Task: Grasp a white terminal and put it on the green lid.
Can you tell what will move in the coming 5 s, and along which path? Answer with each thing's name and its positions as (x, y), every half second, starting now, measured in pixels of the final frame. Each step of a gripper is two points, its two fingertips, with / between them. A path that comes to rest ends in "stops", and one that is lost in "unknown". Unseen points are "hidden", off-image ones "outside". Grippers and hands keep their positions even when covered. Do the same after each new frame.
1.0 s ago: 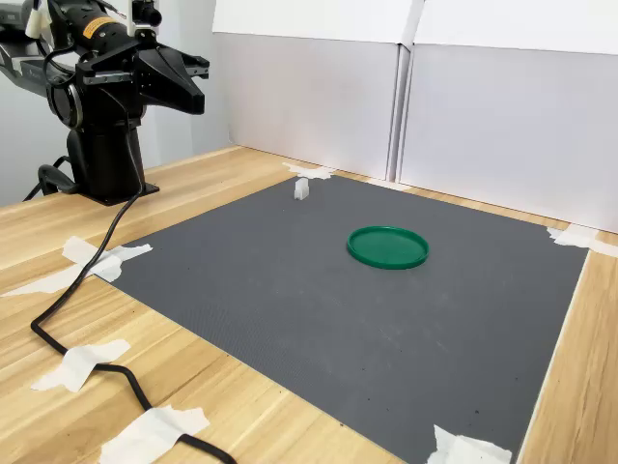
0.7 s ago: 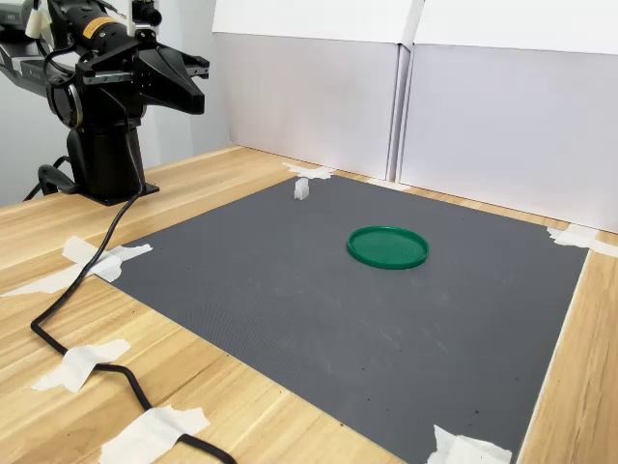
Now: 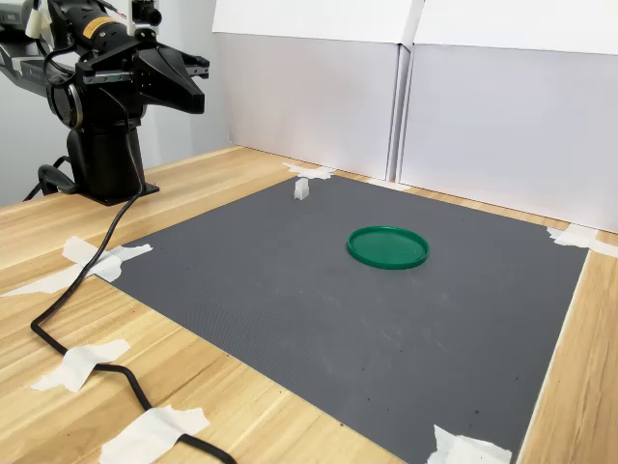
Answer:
black robot gripper: (200, 104)/(204, 103) (194, 101)/(198, 99) (205, 109)/(208, 108) (193, 130)/(228, 113) (220, 134)/(255, 115) (275, 148)/(292, 130) (294, 174)/(311, 156) (294, 186)/(309, 170) (295, 196)/(311, 180) (298, 198)/(313, 183) (301, 196)/(310, 186)

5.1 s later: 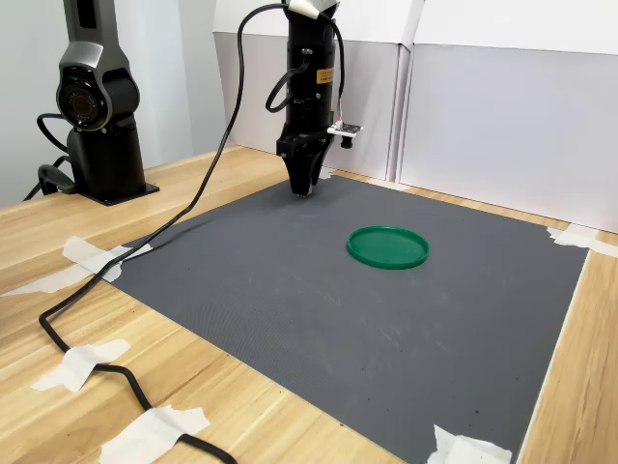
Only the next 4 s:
white terminal: (305, 188) (320, 183) (347, 204) (374, 225) (385, 233) stops
black robot gripper: (301, 195)/(309, 187) (315, 191)/(325, 181) (343, 213)/(352, 201) (371, 234)/(379, 221) (370, 190)/(376, 179) (350, 102)/(355, 95) (329, 14)/(333, 12) (256, 69)/(260, 67) (198, 114)/(202, 112)

